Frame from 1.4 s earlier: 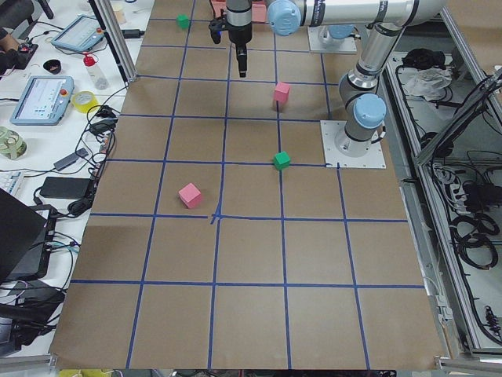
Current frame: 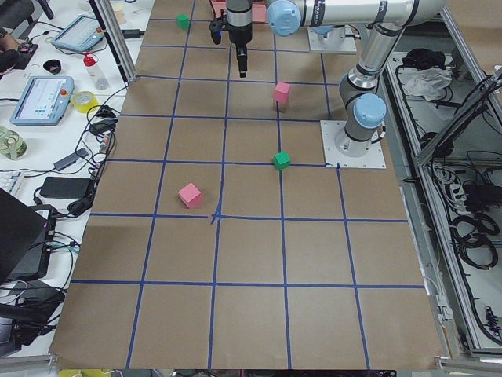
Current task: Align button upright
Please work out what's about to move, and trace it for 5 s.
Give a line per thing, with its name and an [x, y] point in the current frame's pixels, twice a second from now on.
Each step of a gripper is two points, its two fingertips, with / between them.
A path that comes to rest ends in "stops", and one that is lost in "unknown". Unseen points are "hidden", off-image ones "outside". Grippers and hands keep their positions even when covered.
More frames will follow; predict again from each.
robot's right gripper: outside [245, 1]/outside [242, 3]/outside [241, 6]/outside [242, 8]/outside [243, 9]/[241, 1] [244, 9]/[242, 1] [245, 11]/[244, 3] [247, 11]/[245, 6] [246, 10]/[245, 6] [242, 1]/outside

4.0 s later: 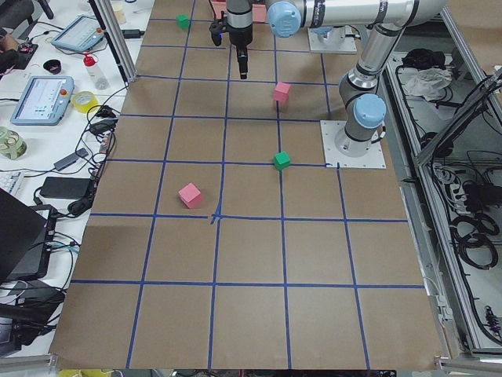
robot's right gripper: [247, 11]/[245, 6] [246, 10]/[245, 6] [242, 1]/outside outside [226, 2]/outside [224, 46]/[221, 41] [233, 71]/[229, 66] [235, 81]/[231, 76] [236, 83]/[232, 78] [238, 83]/[231, 74] [236, 54]/[229, 44]

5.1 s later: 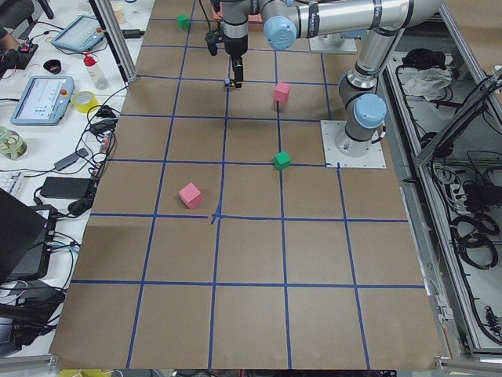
robot's left gripper: [239, 88]/[236, 72] [229, 86]/[228, 71] [230, 80]/[228, 64] [232, 81]/[229, 66] [237, 79]/[234, 64] [242, 83]/[238, 69] [245, 87]/[240, 74] [245, 85]/[242, 79] [241, 79]/[241, 79] [244, 79]/[242, 74] [241, 84]/[235, 71]
robot's right gripper: [237, 43]/[231, 33] [246, 0]/outside outside outside outside outside stops

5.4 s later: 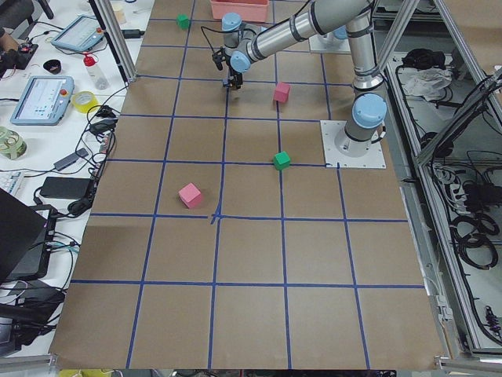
yellow-capped push button: [231, 82] [231, 82] [230, 82] [229, 81] [231, 77] [231, 77] [231, 78] [230, 77] [228, 77] [225, 76] [222, 75]
robot's left gripper: [239, 88]/[233, 77] [240, 90]/[235, 79] [242, 87]/[238, 78] [240, 83]/[239, 81] [240, 82]/[239, 81] [241, 85]/[237, 75] [240, 83]/[238, 78] [239, 81]/[238, 81] [233, 81]/[233, 81] [226, 79]/[226, 79] [222, 77]/[222, 77]

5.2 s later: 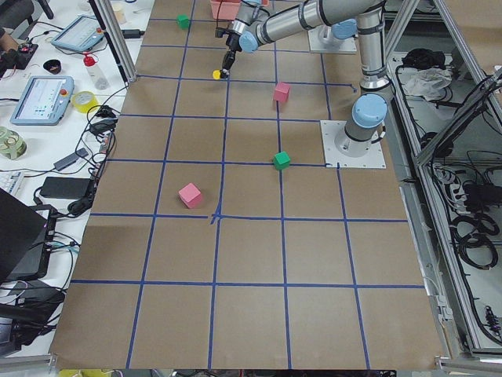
yellow-capped push button: [220, 75] [222, 80] [223, 83] [224, 84] [224, 85] [223, 86] [222, 87] stops
robot's left gripper: [222, 79]/[222, 79] [224, 83]/[224, 84] [225, 85]/[225, 85] [226, 86]/[226, 86] [225, 84]/[225, 84] [224, 85]/[224, 85] [224, 88]/[224, 88] [224, 89]/[224, 89] [225, 90]/[225, 90] [229, 88]/[225, 92] [234, 82]/[229, 86]

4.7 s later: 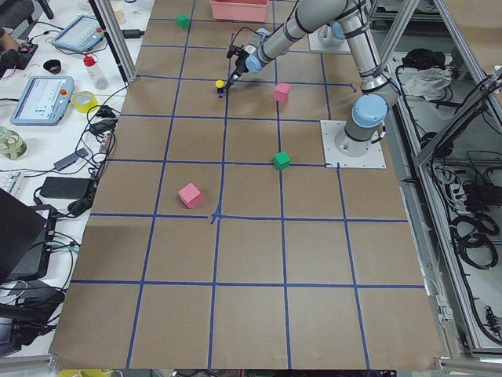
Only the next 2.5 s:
robot's left gripper: [230, 85]/[226, 90] [237, 83]/[233, 85] [243, 79]/[242, 80] [243, 76]/[243, 74] [235, 69]/[233, 62] [230, 68]/[228, 55]

